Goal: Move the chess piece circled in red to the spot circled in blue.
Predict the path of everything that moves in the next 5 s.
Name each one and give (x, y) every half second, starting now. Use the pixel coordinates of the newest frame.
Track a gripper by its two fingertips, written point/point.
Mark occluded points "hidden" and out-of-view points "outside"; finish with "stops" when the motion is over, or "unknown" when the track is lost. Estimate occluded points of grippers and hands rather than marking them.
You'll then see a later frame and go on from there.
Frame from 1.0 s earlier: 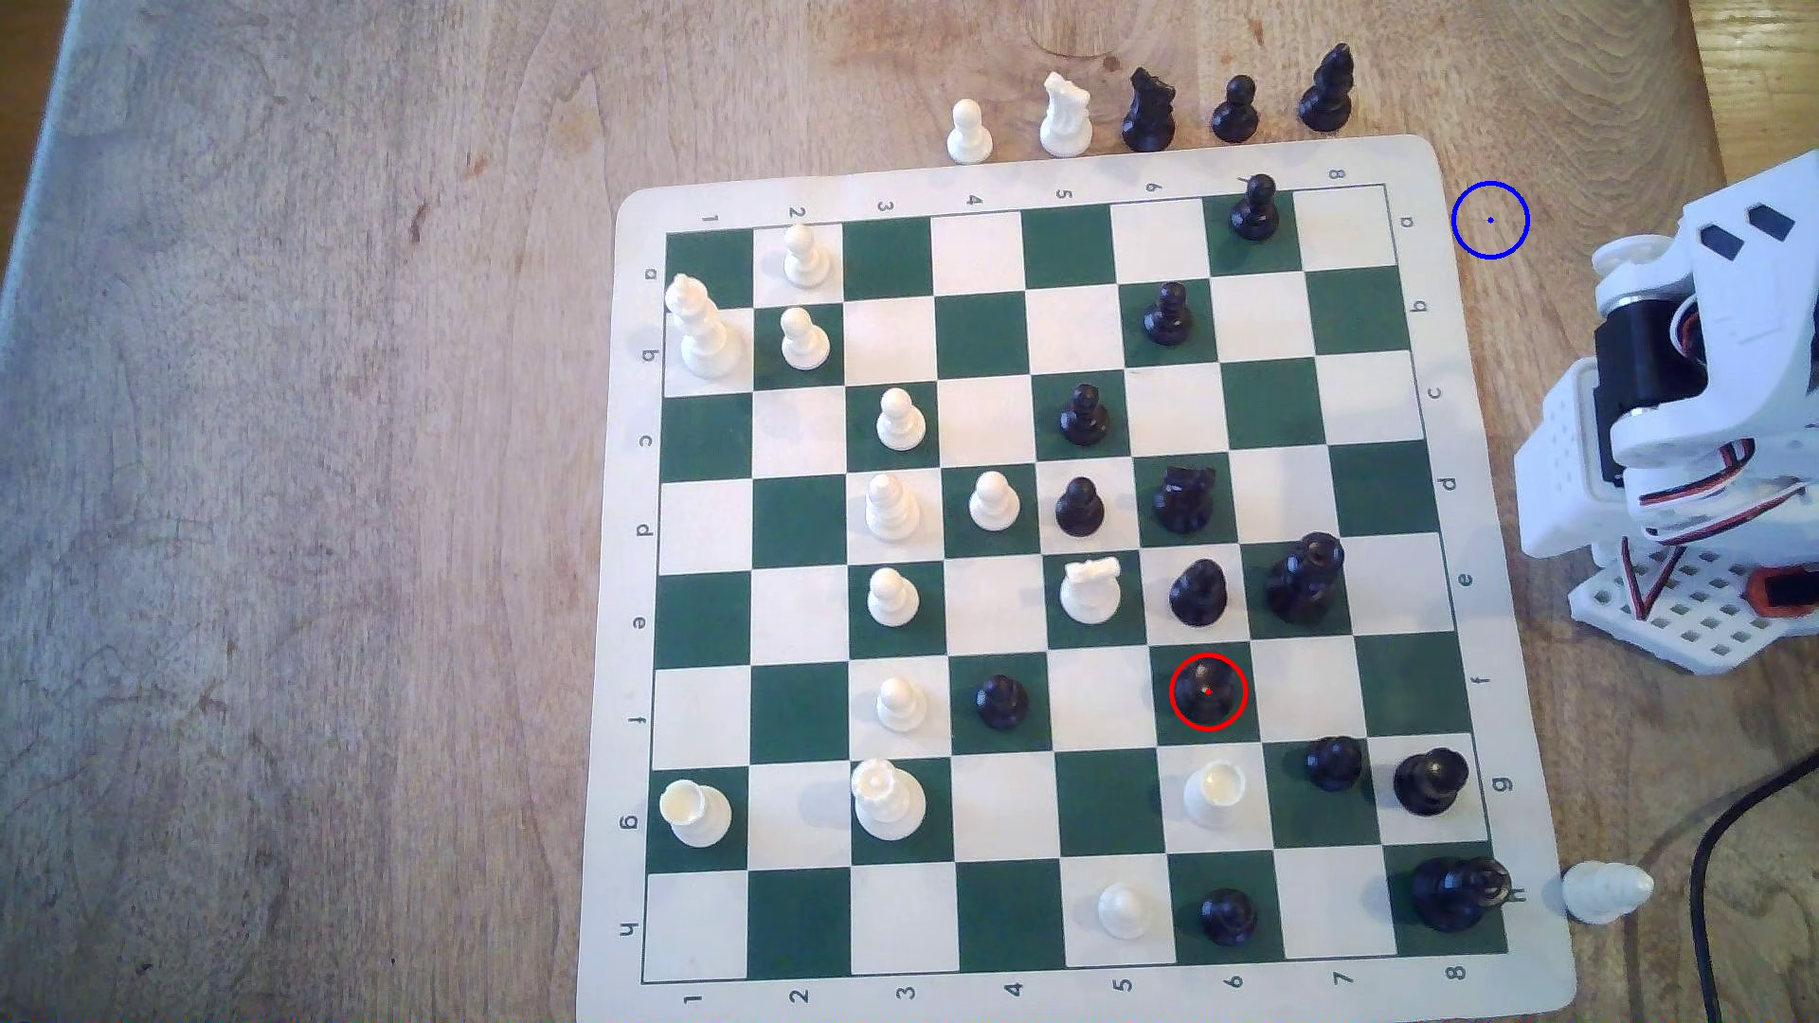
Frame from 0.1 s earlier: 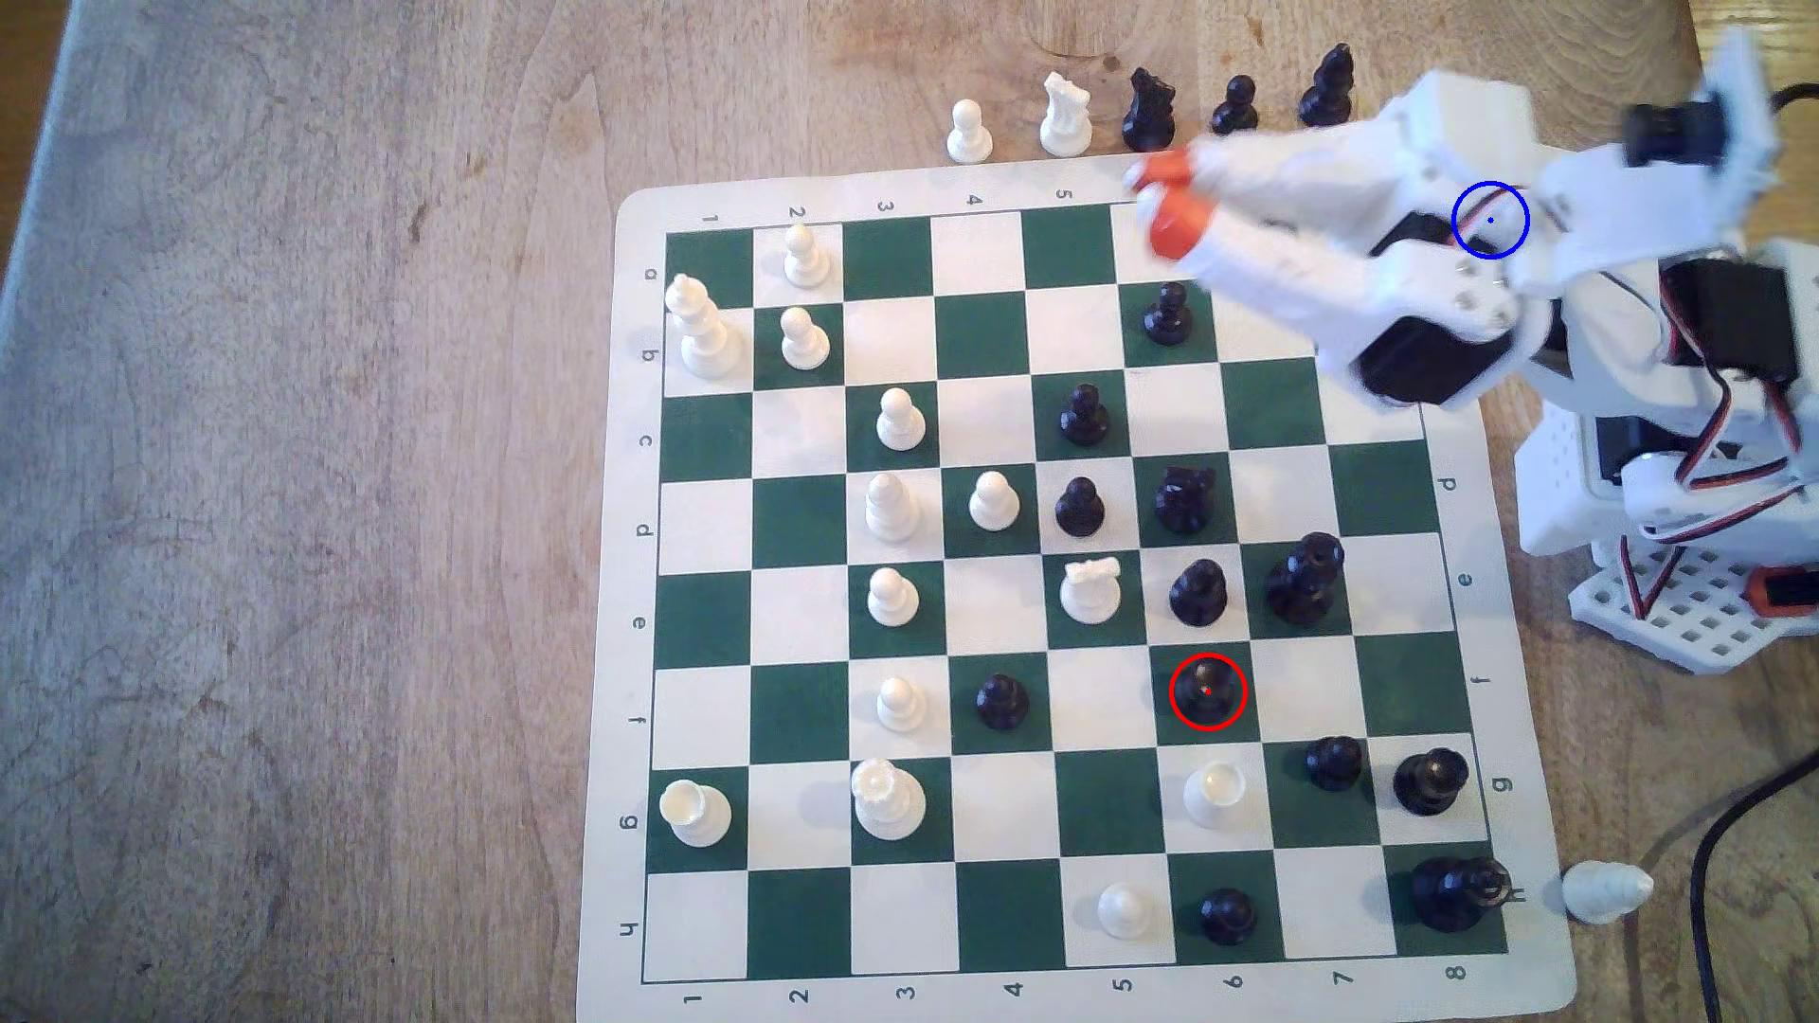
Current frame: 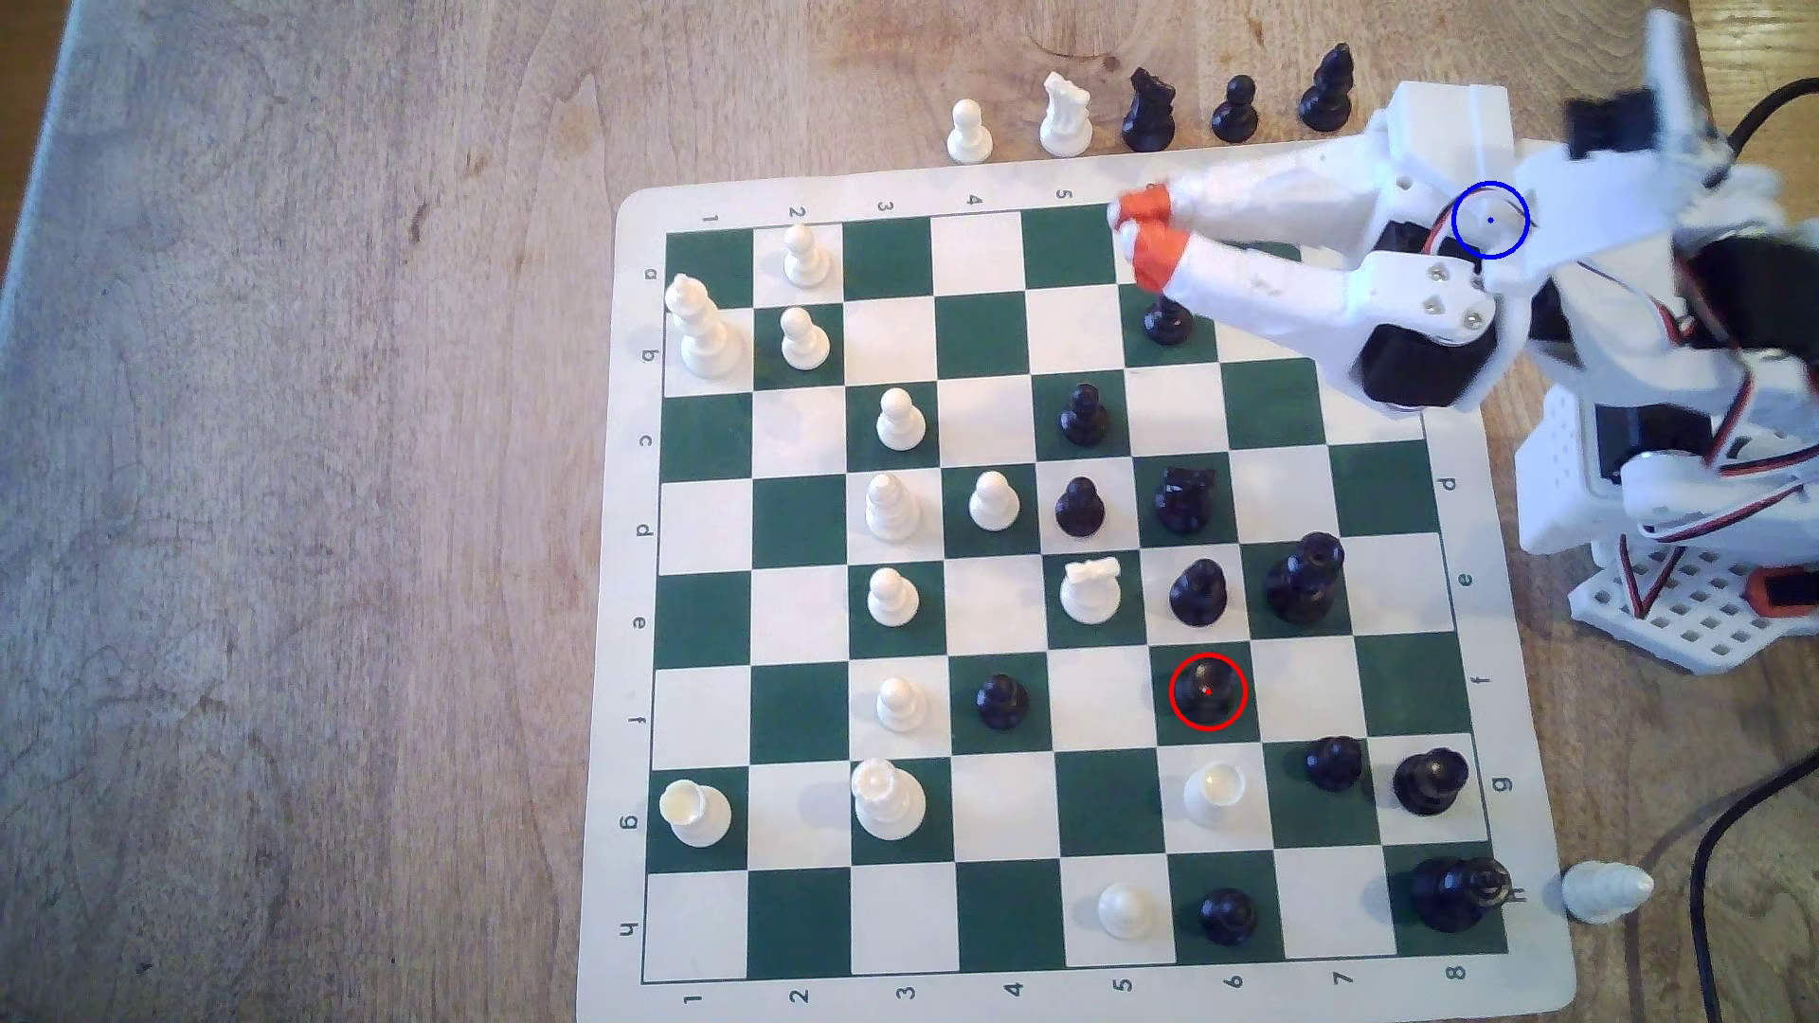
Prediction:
black chess rook: (1205, 691) (1205, 691) (1205, 691) (1205, 691) (1205, 691) (1192, 662) (1177, 630) (1168, 475) (1364, 205) (1509, 199) (1508, 202)
gripper: (1128, 253)/(1128, 252) (1213, 541)/(1209, 528) (1293, 646)/(1274, 611) (1266, 687)/(1245, 651) (1239, 707)/(1219, 672) (1201, 721)/(1181, 685) (1200, 720)/(1188, 697) (1185, 552)/(1177, 525) (1364, 242)/(1376, 220) (1493, 189)/(1513, 176) (1501, 186)/(1522, 175)

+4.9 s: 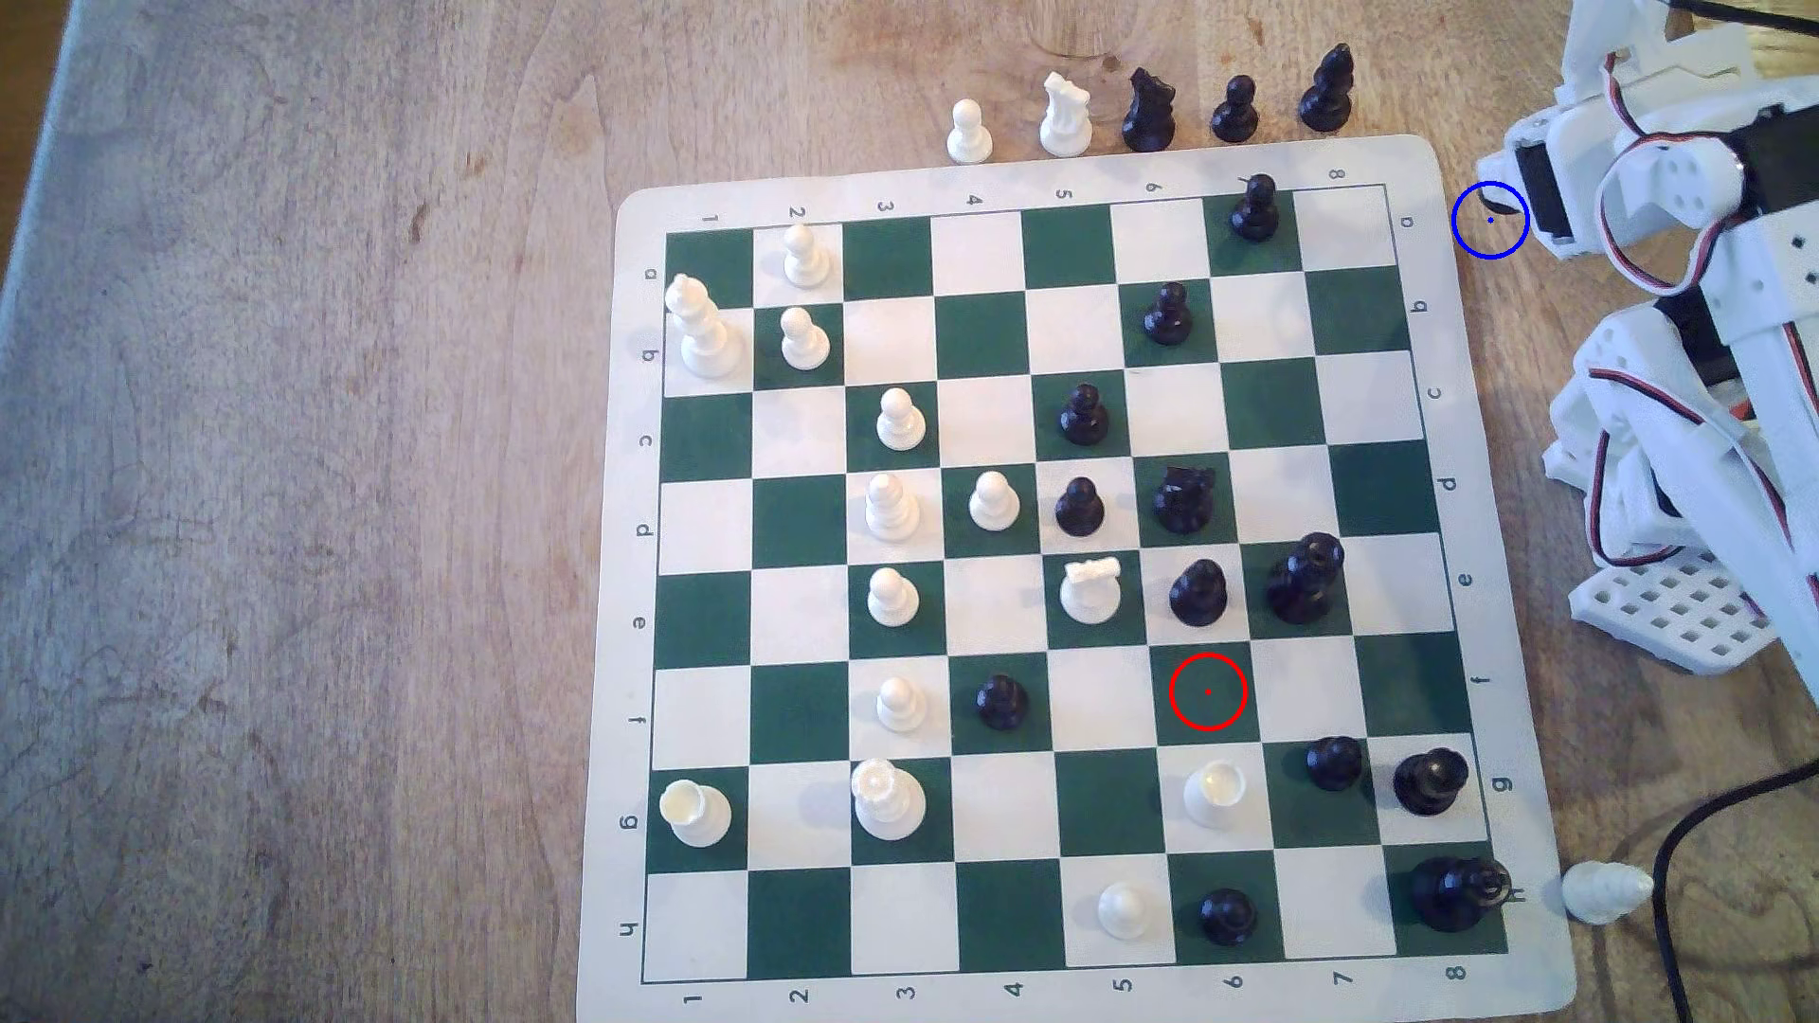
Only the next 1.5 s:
black chess rook: (1512, 196) (1489, 224) stops

